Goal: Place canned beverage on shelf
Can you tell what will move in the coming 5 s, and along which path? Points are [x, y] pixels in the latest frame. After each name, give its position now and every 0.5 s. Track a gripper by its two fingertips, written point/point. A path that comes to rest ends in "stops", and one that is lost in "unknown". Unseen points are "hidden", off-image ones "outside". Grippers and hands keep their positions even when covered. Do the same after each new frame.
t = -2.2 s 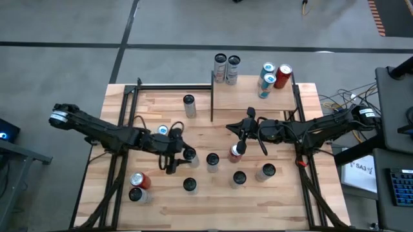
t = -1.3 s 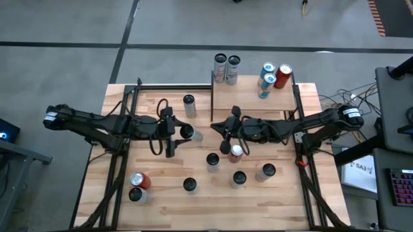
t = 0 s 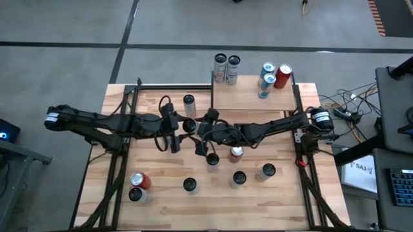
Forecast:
tall silver can with black lid: [193, 128] [197, 127] [217, 100] [236, 91] [241, 90] [241, 90] [240, 90] [240, 90] [240, 90] [242, 88] [243, 85]
robot's left gripper: [192, 120]/[194, 132] [190, 116]/[192, 132] [178, 108]/[180, 125] [173, 110]/[176, 126] stops
robot's right gripper: [187, 134]/[192, 120] [192, 127]/[197, 117] [212, 98]/[219, 91] [231, 90]/[239, 85] [234, 89]/[242, 85] [232, 89]/[245, 84] [231, 83]/[244, 78] [230, 74]/[244, 66] [227, 92]/[233, 87] [235, 87]/[235, 87] [241, 82]/[241, 82]

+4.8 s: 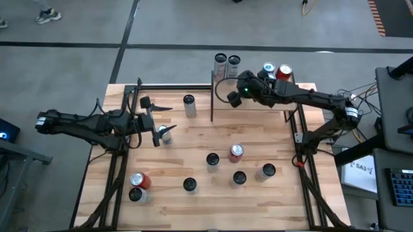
tall silver can with black lid: [243, 86] [244, 84] [247, 81] [247, 79] [247, 77] [247, 75] stops
robot's right gripper: [239, 84]/[239, 84] [241, 82]/[241, 82] [247, 87]/[247, 87] [251, 80]/[251, 80] [250, 80]/[250, 80] [251, 78]/[251, 78] [250, 73]/[250, 73] [246, 69]/[246, 69] [247, 61]/[247, 61] stops

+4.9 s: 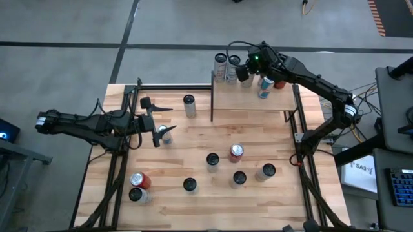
robot's left gripper: [173, 110]/[176, 124] [173, 110]/[176, 124] [173, 111]/[176, 126] [171, 116]/[174, 129] [169, 127]/[172, 139] [174, 127]/[178, 139] [179, 127]/[182, 140] [183, 118]/[185, 132] [176, 102]/[182, 115] [177, 103]/[183, 117] [178, 107]/[183, 120]
robot's right gripper: [249, 63]/[249, 63] [248, 61]/[248, 61] [241, 68]/[241, 68] [232, 100]/[232, 100] [230, 119]/[230, 119] [227, 129]/[227, 129] [244, 145]/[244, 145] [242, 144]/[244, 143] [237, 149]/[248, 140] [231, 151]/[244, 143] [232, 154]/[245, 146]

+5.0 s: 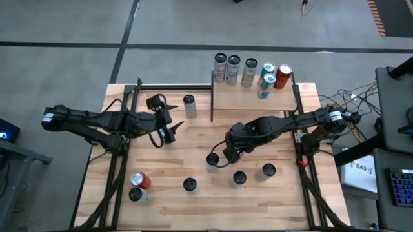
red soda can: [236, 153] [236, 153] [237, 150] [240, 145] [243, 139] [246, 124] [249, 109] [248, 106] [244, 111] [240, 117] [238, 118]
robot's left gripper: [178, 107]/[183, 120] [179, 105]/[184, 119] [179, 106]/[184, 120] [179, 107]/[184, 121] [179, 107]/[184, 121] [180, 107]/[184, 121] [180, 107]/[185, 120] [200, 126]/[199, 142] [222, 123]/[223, 139] [237, 114]/[240, 128] [238, 111]/[242, 126]
robot's right gripper: [232, 154]/[245, 146] [231, 158]/[244, 151] [229, 154]/[242, 147] [230, 155]/[241, 149] [238, 140]/[250, 135] [237, 126]/[249, 122] [244, 110]/[255, 106] [258, 100]/[269, 96] [248, 118]/[259, 112] [240, 123]/[251, 116] [239, 123]/[251, 115]

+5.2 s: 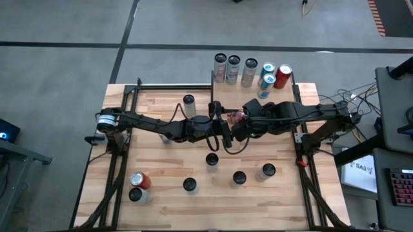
red soda can: [237, 118] [236, 119] [232, 121] [210, 128] [203, 129] [203, 129] [204, 127] [223, 117] [252, 102] [265, 107] [275, 107]
robot's left gripper: [238, 110]/[243, 126] [237, 110]/[241, 123] [232, 112]/[235, 126] [209, 120]/[209, 135] [207, 123]/[207, 138] [207, 122]/[207, 138] [207, 120]/[207, 138] [198, 112]/[199, 131] [186, 106]/[188, 125] stops
robot's right gripper: [238, 122]/[249, 115] [235, 123]/[246, 116] [234, 120]/[247, 109] [234, 138]/[243, 119] [209, 143]/[216, 123] [196, 135]/[203, 117] [197, 131]/[203, 117] [212, 111]/[221, 99] [246, 100]/[255, 92] [260, 105]/[268, 99] [268, 105]/[278, 100]

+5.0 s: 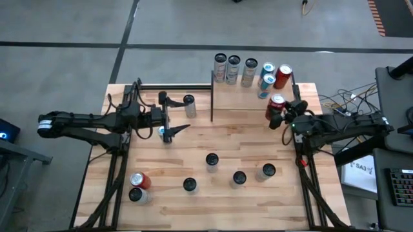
red soda can: [275, 107] [285, 100] [283, 101] [284, 97] stops
robot's left gripper: [188, 105]/[190, 124] [187, 101]/[190, 119] [186, 100]/[190, 118] [186, 100]/[190, 118] [186, 100]/[191, 118] [184, 95]/[190, 112] [183, 87]/[190, 103] [190, 107]/[188, 125] [187, 101]/[188, 120] stops
robot's right gripper: [268, 105]/[278, 100] [278, 96]/[289, 94] [276, 95]/[288, 94] [278, 91]/[290, 92] [277, 89]/[291, 91] [277, 87]/[293, 89] [279, 78]/[296, 80] [264, 80]/[278, 76] [266, 119]/[274, 115] [276, 118]/[278, 117] [289, 105]/[289, 105]

